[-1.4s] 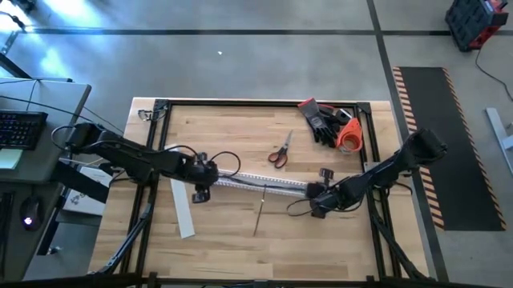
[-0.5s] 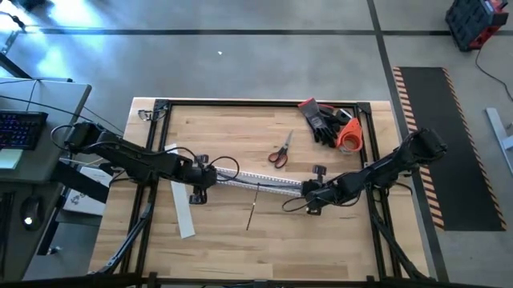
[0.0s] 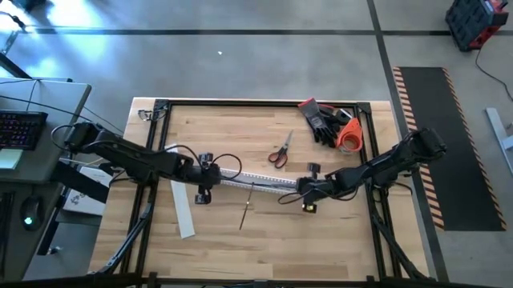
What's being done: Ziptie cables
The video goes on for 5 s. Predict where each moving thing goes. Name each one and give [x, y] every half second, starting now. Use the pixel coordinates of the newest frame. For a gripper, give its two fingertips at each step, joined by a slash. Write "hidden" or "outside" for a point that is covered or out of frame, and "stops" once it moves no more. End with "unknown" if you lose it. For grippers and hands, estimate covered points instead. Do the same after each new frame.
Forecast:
white slotted cable duct: [256, 182] [256, 182] [257, 182] [258, 182] [259, 181] [260, 181] [260, 181] [260, 180] [262, 180] [265, 182] [275, 186]
flat white duct cover: [180, 190] [180, 190] [180, 190] [180, 190] [180, 190] [180, 190] [185, 196] [214, 190] [221, 189] [221, 190] [222, 193]
bundle of dark cables: [256, 184] [256, 184] [256, 185] [257, 185] [257, 184] [258, 183] [258, 183] [259, 182] [262, 184] [265, 186] [275, 189]
black zip tie: [247, 206] [245, 205] [244, 204] [243, 203] [244, 201] [244, 200] [244, 200] [244, 199] [246, 201] [249, 203] [264, 203]
robot's left gripper: [218, 181]/[218, 181] [205, 178]/[205, 178] [203, 175]/[204, 177] [212, 178]/[212, 178] [214, 175]/[214, 176] [187, 176]/[187, 178] [185, 207]/[186, 208] [245, 215]/[245, 215] [227, 220]/[227, 220] [221, 224]/[221, 224] [230, 226]/[230, 226]
robot's right gripper: [297, 188]/[297, 188] [302, 196]/[303, 186] [306, 193]/[307, 187] [300, 189]/[301, 189] [305, 191]/[306, 186] [308, 181]/[311, 172] [294, 202]/[296, 194] [289, 213]/[290, 204] [261, 227]/[260, 216] [253, 207]/[254, 203] [285, 219]/[285, 218]

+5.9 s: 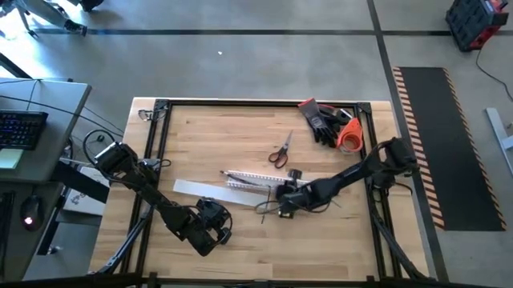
white slotted cable duct: [277, 183] [263, 176] stops
flat white duct cover: [222, 194] [222, 194] [222, 194] [244, 199] [265, 205] [287, 211] [287, 211] [287, 211] [286, 210] [286, 209] [284, 204]
bundle of dark cables: [276, 187] [263, 179] stops
black zip tie: [266, 203] [256, 194] stops
robot's left gripper: [230, 215]/[230, 215] [232, 214]/[232, 214] [229, 220]/[229, 220] [222, 213]/[222, 213] [223, 213]/[223, 214] [224, 211]/[224, 211] [227, 212]/[227, 212] [229, 211]/[229, 211] [230, 211]/[230, 211] [231, 211]/[231, 211] [228, 197]/[228, 197]
robot's right gripper: [278, 193]/[279, 189] [260, 182]/[260, 179] [259, 205]/[258, 193] [256, 201]/[256, 199] [281, 210]/[281, 210] [302, 215]/[302, 215] [289, 223]/[289, 210] [281, 225]/[282, 206] [282, 216]/[285, 199] [283, 214]/[285, 204] [280, 219]/[279, 207]

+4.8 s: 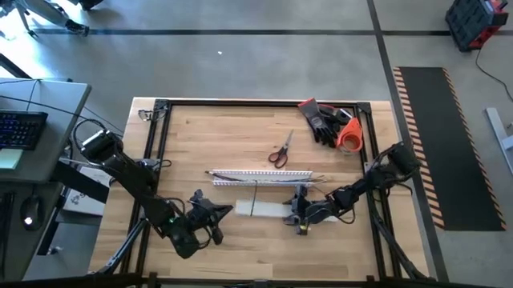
flat white duct cover: [287, 211] [280, 194] [269, 162] [267, 166] [265, 170] [263, 174] stops
black zip tie: [254, 198] [255, 188] [257, 156] [257, 157] [257, 158] [257, 158] [258, 157] [258, 157] stops
robot's left gripper: [233, 207]/[233, 207] [218, 181]/[218, 181] [216, 154]/[216, 154] [216, 160]/[216, 160] [218, 171]/[218, 171] [216, 175]/[216, 175] [215, 178]/[215, 178] stops
robot's right gripper: [282, 218]/[283, 207] [279, 202]/[279, 189] [264, 168]/[265, 157] [255, 177]/[255, 166] [256, 180]/[256, 169] stops

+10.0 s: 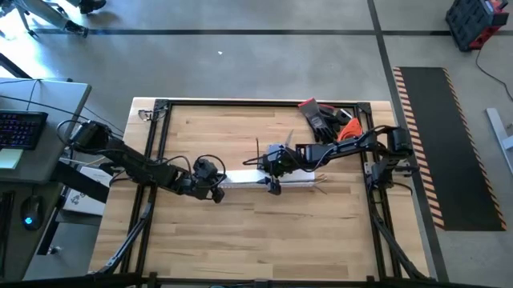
flat white duct cover: [263, 175] [263, 176] [263, 177] [263, 178] [264, 178] [265, 178] [265, 178] [265, 178] [266, 178] [286, 182] [297, 204]
robot's left gripper: [226, 176]/[226, 176] [228, 178]/[228, 178] [227, 179]/[227, 179] [228, 180]/[228, 180] [229, 180]/[229, 180] [230, 181]/[230, 181] [234, 177]/[234, 177] [231, 176]/[231, 176] [232, 172]/[232, 172] [219, 160]/[220, 162] [218, 172]/[221, 177]
robot's right gripper: [257, 182]/[258, 172] [256, 182]/[256, 172] [257, 184]/[257, 173] [256, 185]/[256, 174] [258, 185]/[258, 175] [259, 185]/[259, 174] [258, 182]/[257, 171] [257, 183]/[257, 172] [259, 183]/[259, 172] [279, 183]/[281, 172] [294, 213]/[292, 202]

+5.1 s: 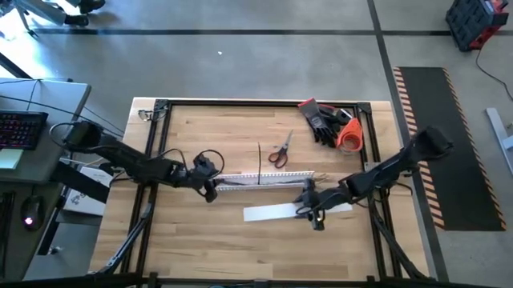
white slotted cable duct: [265, 181] [268, 185] [278, 201] [283, 214] [282, 214] [282, 214] [283, 214] [284, 214] [286, 216] [285, 220] [285, 220]
flat white duct cover: [298, 210] [294, 212] [294, 214] [292, 211] [285, 211] [282, 210] [282, 209] [282, 210] [283, 214] [283, 219] [284, 220]
bundle of dark cables: [267, 183] [270, 188] [280, 203] [285, 216] [284, 215] [284, 215] [285, 215] [285, 215] [288, 218] stops
black zip tie: [260, 164] [262, 170] [270, 187] [277, 206] [277, 201] [277, 195] [278, 191] [278, 191] [282, 193] [281, 196] [279, 201]
robot's left gripper: [222, 173]/[224, 179] [232, 183]/[232, 185] [242, 205]/[242, 205] [246, 203]/[247, 207] [245, 191]/[245, 196] [244, 206]/[244, 206] [243, 211]/[243, 211] [243, 212]/[243, 212] [244, 214]/[244, 214] [246, 213]/[246, 213] [238, 206]/[239, 209]
robot's right gripper: [294, 216]/[292, 204] [291, 219]/[289, 207] [294, 220]/[292, 208] [297, 217]/[295, 205] [283, 216]/[282, 204] [276, 215]/[275, 204] [275, 216]/[275, 204] [275, 217]/[275, 205] [277, 218]/[277, 208] [276, 214]/[276, 210] [278, 214]/[278, 211]

